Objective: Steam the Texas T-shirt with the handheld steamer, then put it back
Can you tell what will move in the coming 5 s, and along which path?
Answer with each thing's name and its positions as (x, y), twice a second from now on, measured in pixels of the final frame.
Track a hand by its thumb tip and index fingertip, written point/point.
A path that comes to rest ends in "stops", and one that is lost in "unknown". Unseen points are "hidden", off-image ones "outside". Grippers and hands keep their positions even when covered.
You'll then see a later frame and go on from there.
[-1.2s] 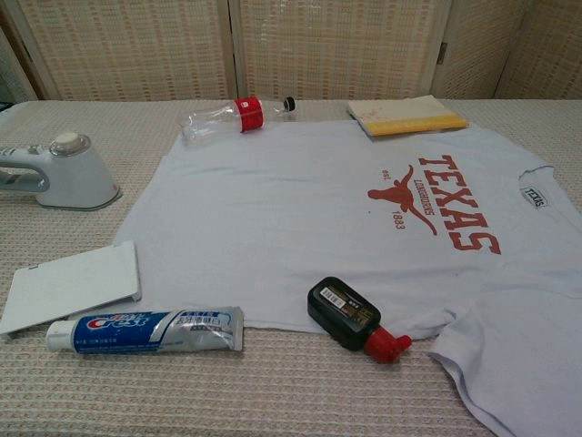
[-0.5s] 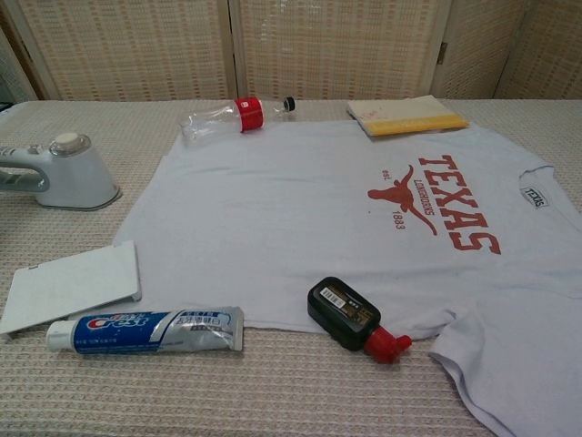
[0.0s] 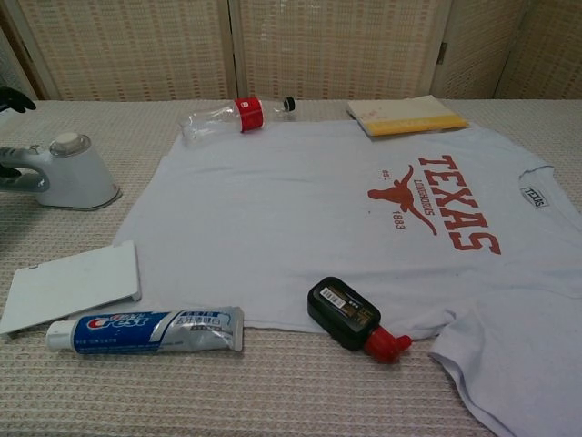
white handheld steamer: (64, 175) (64, 175) (64, 176) (72, 174) (76, 135) (143, 159) (227, 201) (199, 190) (175, 165) (209, 179) (234, 194)
left robot hand: (20, 174)/(35, 107) (25, 177)/(37, 130) (39, 181)/(41, 146) (51, 183)/(51, 151) (54, 149)/(47, 110) (121, 169)/(121, 128) (204, 205)/(216, 163) (178, 193)/(188, 157) (155, 172)/(161, 135) (187, 184)/(196, 147) (211, 196)/(221, 160)
right robot hand: outside outside outside outside (580, 269)/(555, 219) (580, 296)/(527, 242) (580, 330)/(493, 269) (580, 328)/(494, 268) (580, 325)/(495, 266) (580, 323)/(501, 265) (580, 322)/(505, 264)

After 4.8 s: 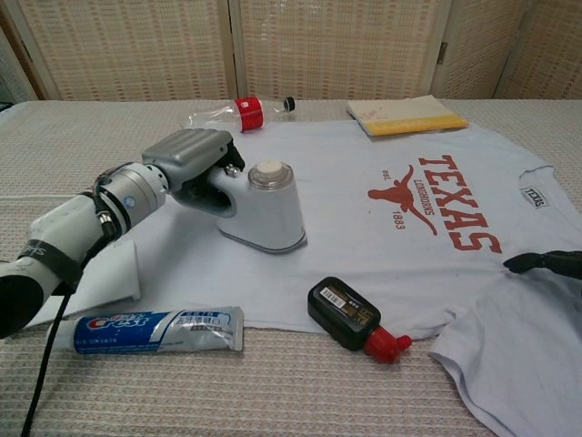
white handheld steamer: (253, 206) (213, 181) (193, 160) (206, 177) (214, 198) (214, 226) (171, 174) (99, 154) (53, 170) (50, 177) (54, 178)
left robot hand: (228, 207)/(241, 168) (191, 184)/(197, 151) (172, 167)/(176, 132) (185, 181)/(191, 145) (191, 202)/(200, 165) (187, 225)/(202, 188) (145, 179)/(155, 140) (77, 161)/(80, 125) (30, 181)/(30, 144) (25, 184)/(32, 131) outside
right robot hand: (580, 323)/(505, 265) (580, 321)/(505, 263) (580, 321)/(505, 262) (580, 319)/(510, 262) (580, 319)/(510, 262) (580, 320)/(511, 262) (580, 305)/(520, 247) (580, 288)/(528, 231) (580, 282)/(528, 226) (580, 260)/(538, 206) (580, 236)/(559, 183)

